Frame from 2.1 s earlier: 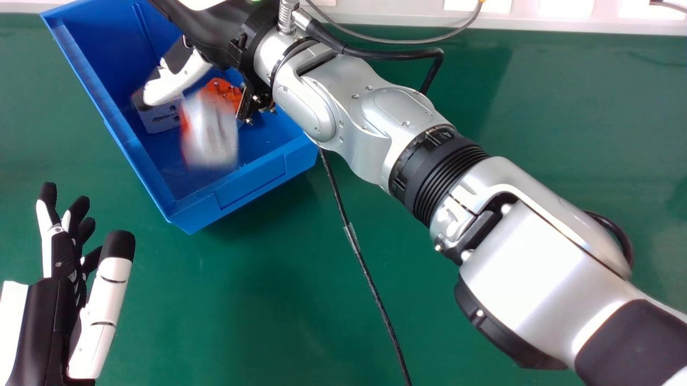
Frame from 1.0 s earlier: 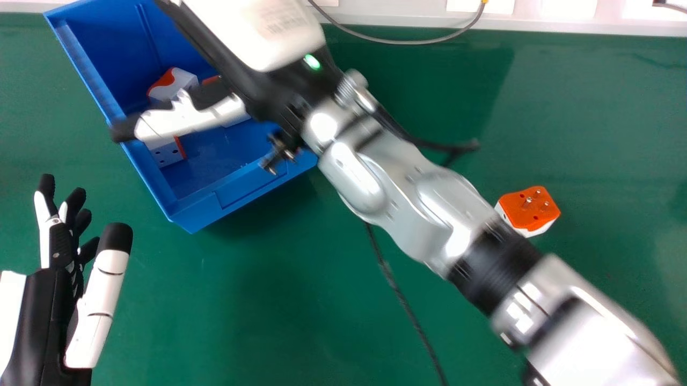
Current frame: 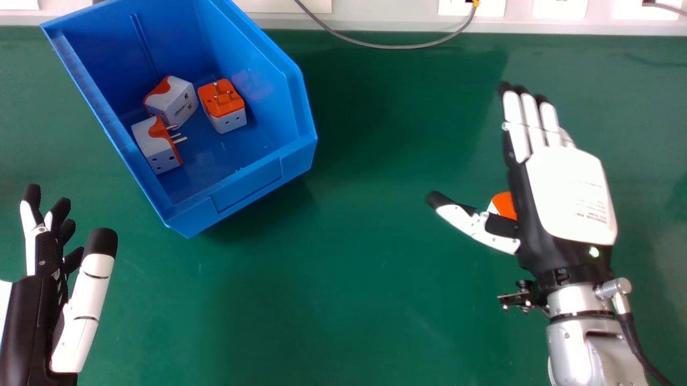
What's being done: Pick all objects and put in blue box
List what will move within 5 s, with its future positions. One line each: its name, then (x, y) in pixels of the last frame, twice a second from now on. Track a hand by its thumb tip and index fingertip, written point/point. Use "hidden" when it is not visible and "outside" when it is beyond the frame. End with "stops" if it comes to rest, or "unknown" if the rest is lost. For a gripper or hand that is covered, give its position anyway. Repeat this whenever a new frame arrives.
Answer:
white and orange plug adapter: (517, 213) (517, 211) (517, 210) (518, 207) (518, 203) (515, 212) (514, 210) (486, 207) (397, 206) (291, 197) (225, 164)
left robot hand: (103, 234)/(33, 188) (102, 236)/(32, 190) (99, 238)/(27, 193) (94, 237)/(22, 195) (90, 236)/(18, 194) (91, 236)/(18, 193) (88, 238)/(16, 195) (88, 237)/(15, 193) (95, 233)/(21, 185) (101, 231)/(30, 182) (105, 234)/(34, 185)
right robot hand: (432, 198)/(506, 87) (469, 215)/(545, 128) (472, 225)/(547, 146) (469, 223)/(543, 149) (469, 217)/(540, 148) (480, 234)/(510, 189) (478, 232)/(509, 187) (449, 234)/(480, 182) (362, 244)/(386, 177) (265, 245)/(272, 169) (206, 214)/(200, 140)

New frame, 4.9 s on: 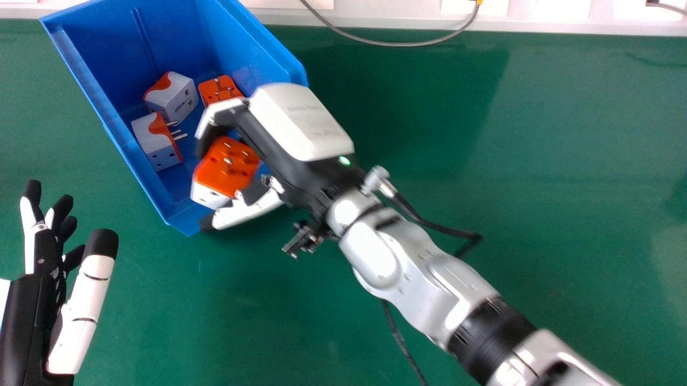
white and orange plug adapter: (225, 174) (222, 123) (231, 96) (217, 100) (208, 98) (201, 113) (201, 112) (198, 114) (199, 119) stops
white and orange plug adapter: (223, 103) hidden (223, 103) hidden hidden hidden hidden (207, 79) stops
left robot hand: (104, 234)/(33, 184) (108, 237)/(39, 187) (112, 235)/(43, 184) (120, 231)/(54, 183) (128, 230)/(63, 183) (131, 228)/(64, 181) (135, 226)/(67, 177) (136, 223)/(67, 175) (129, 220)/(58, 171) (124, 221)/(53, 174) (123, 228)/(52, 184)
right robot hand: (206, 224)/(201, 150) (206, 174)/(199, 102) (214, 145)/(213, 77) (203, 149)/(196, 82) (194, 147)/(185, 82) (185, 161)/(170, 96) (173, 155)/(154, 54) (165, 150)/(140, 4) (257, 203)/(278, 56) (367, 211)/(413, 86) (481, 166)/(516, 90)

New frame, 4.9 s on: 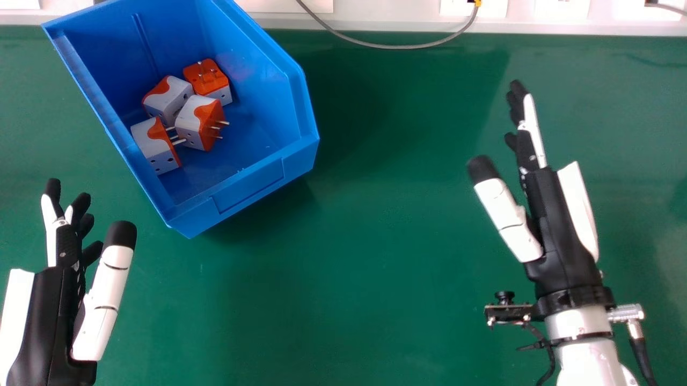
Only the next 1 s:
left robot hand: (123, 226)/(53, 182) (121, 233)/(50, 190) (118, 241)/(48, 197)
right robot hand: (478, 164)/(516, 85) (496, 172)/(515, 110) (515, 180)/(515, 135)

